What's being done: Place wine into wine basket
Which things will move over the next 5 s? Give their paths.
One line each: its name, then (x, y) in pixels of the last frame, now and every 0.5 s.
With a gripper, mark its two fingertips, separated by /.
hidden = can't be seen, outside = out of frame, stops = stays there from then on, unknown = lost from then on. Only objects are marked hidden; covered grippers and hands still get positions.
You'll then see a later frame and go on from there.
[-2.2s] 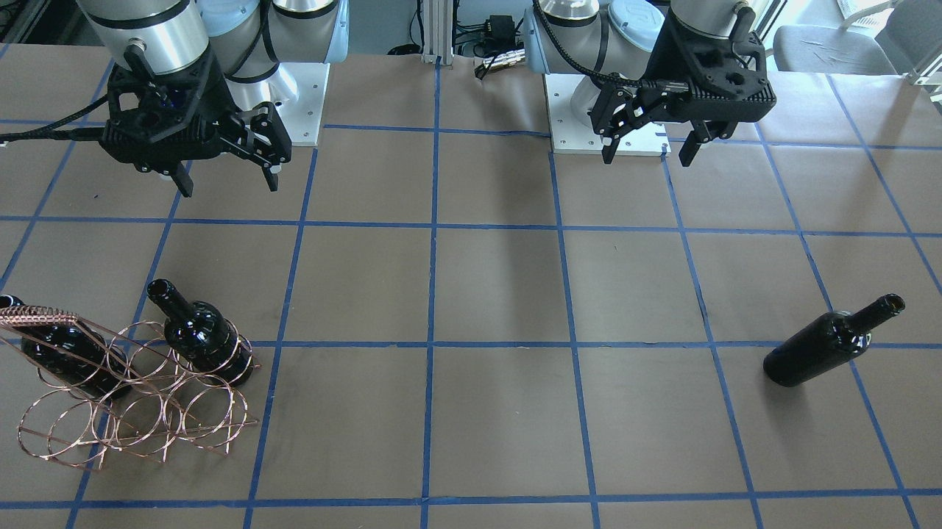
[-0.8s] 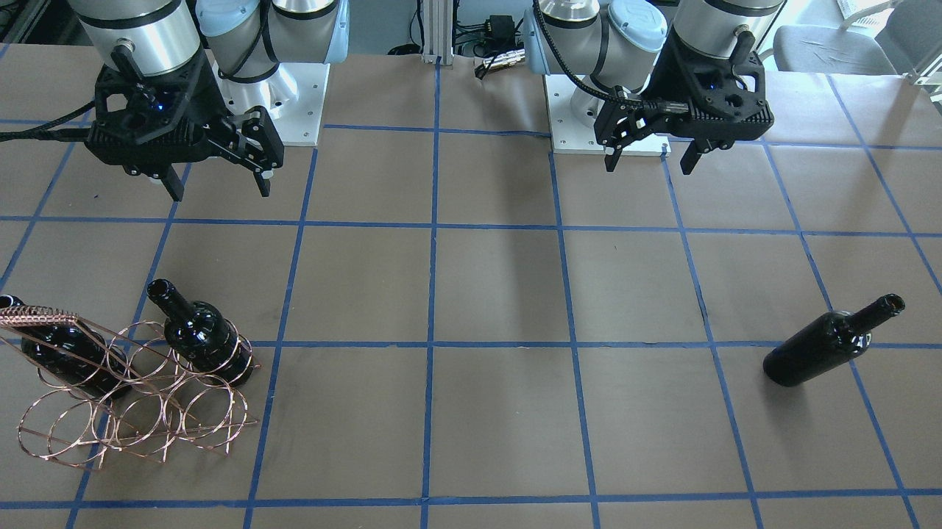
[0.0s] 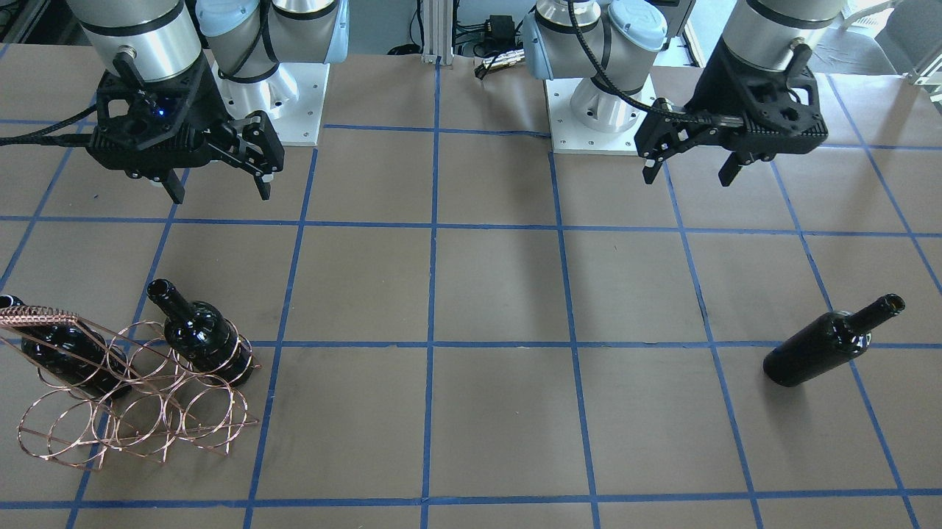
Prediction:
dark wine bottle: (827, 344) (827, 344) (827, 344) (827, 344) (827, 344) (827, 344) (827, 344) (827, 344) (816, 338) (748, 311) (681, 284)
robot's left gripper: (719, 182)/(649, 179) (829, 212)/(758, 205) (922, 256)/(850, 246) outside/(876, 296) (928, 327)/(867, 316) (908, 329)/(854, 319) (894, 327)/(848, 318) (877, 323)/(852, 318) (877, 319)/(856, 315) (825, 291)/(802, 288) (713, 247)/(691, 244)

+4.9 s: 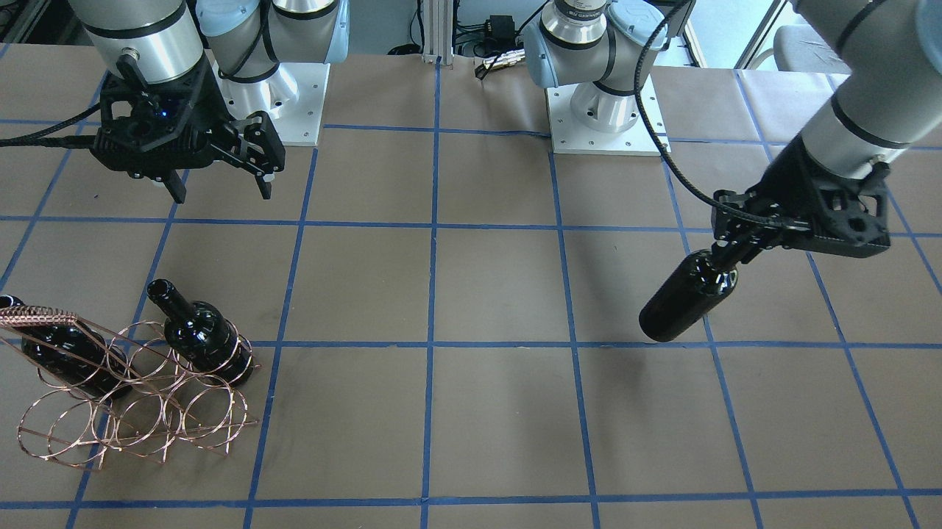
dark wine bottle: (695, 289) (633, 266) (572, 242) (535, 227) (525, 221) (516, 216) (511, 216) stops
robot's left gripper: (739, 257)/(716, 254) (630, 214)/(609, 210) (580, 199)/(559, 196) (550, 190)/(530, 188) (540, 189)/(520, 188) (533, 191)/(514, 190) (528, 191)/(507, 190) (565, 191)/(504, 189) (659, 209)/(592, 213) (752, 219)/(684, 224) (796, 215)/(731, 221)
robot's right gripper: (266, 196)/(187, 200) (266, 196)/(187, 200) (266, 196)/(187, 200) (266, 196)/(187, 200) (267, 196)/(189, 200) (267, 196)/(188, 200) (266, 196)/(187, 200) (266, 196)/(188, 200) (267, 196)/(189, 199) (273, 194)/(195, 198) (350, 182)/(276, 183)

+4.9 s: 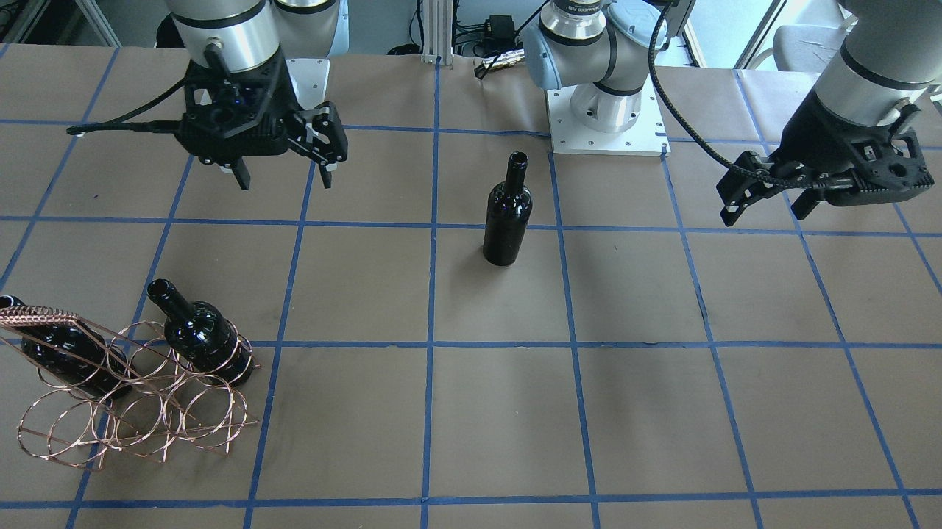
dark wine bottle: (508, 216) (508, 216) (508, 216) (508, 216) (508, 216) (508, 216) (509, 214) (511, 213) (483, 200) (419, 175) (300, 159)
robot's left gripper: (791, 216)/(726, 221) (795, 221)/(731, 226) (796, 221)/(733, 227) (799, 219)/(736, 226) (802, 219)/(739, 225) (799, 221)/(737, 228) (799, 219)/(737, 227) (798, 218)/(736, 224) (795, 218)/(733, 224) (785, 217)/(723, 222) (739, 207)/(672, 208)
robot's right gripper: (329, 185)/(254, 186) (407, 176)/(337, 175) (495, 186)/(430, 185) (539, 178)/(477, 176) (534, 179)/(477, 177) (536, 178)/(485, 176) (534, 177)/(492, 176) (527, 178)/(503, 178) (526, 174)/(505, 174) (448, 138)/(424, 137) (287, 98)/(260, 98)

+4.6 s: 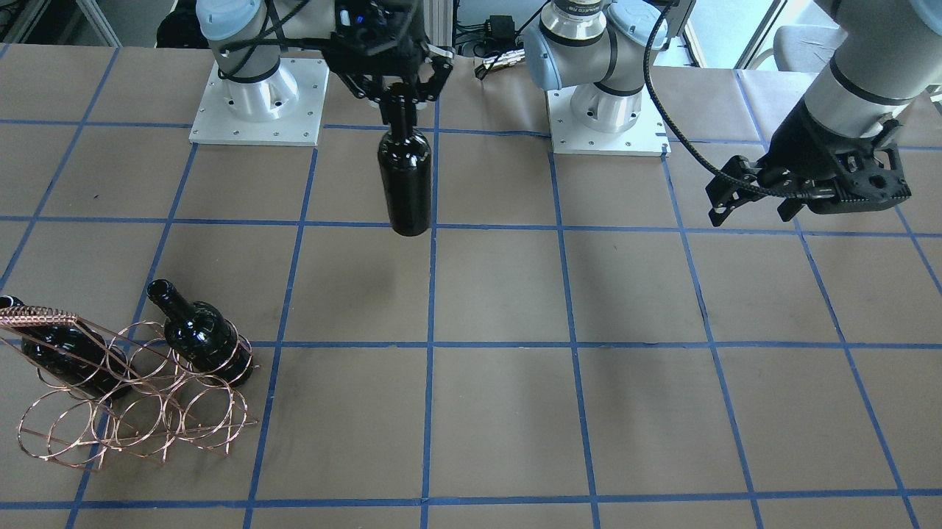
dark wine bottle: (405, 169) (270, 156) (157, 160) (90, 199) (51, 234) (62, 263) (73, 292) (82, 308) (90, 314) (97, 321) (101, 324)
robot's left gripper: (778, 216)/(715, 220) (725, 203)/(659, 204) (688, 192)/(621, 192) (687, 184)/(620, 183) stops
robot's right gripper: (414, 125)/(390, 124) (254, 94)/(226, 95) (116, 87)/(84, 89) (22, 133)/outside (11, 178)/outside (21, 227)/outside (28, 251)/outside (48, 264)/(15, 267) (52, 277)/(20, 280) (57, 284)/(26, 288) (60, 287)/(29, 290)

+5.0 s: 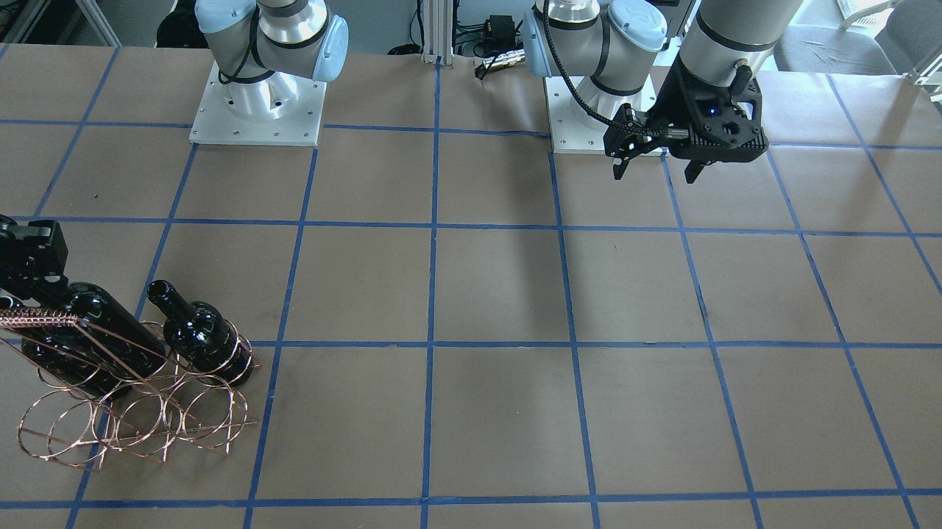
dark wine bottle: (102, 325) (111, 332) (119, 339) (127, 345) stops
robot's right gripper: (60, 288)/(29, 292) (75, 305)/(46, 308) (90, 311)/(62, 314) (101, 319)/(74, 322) (103, 324)/(75, 327) (111, 303)/(29, 309) (230, 231)/(145, 234) (265, 220)/(183, 219) (250, 200)/(166, 198) stops

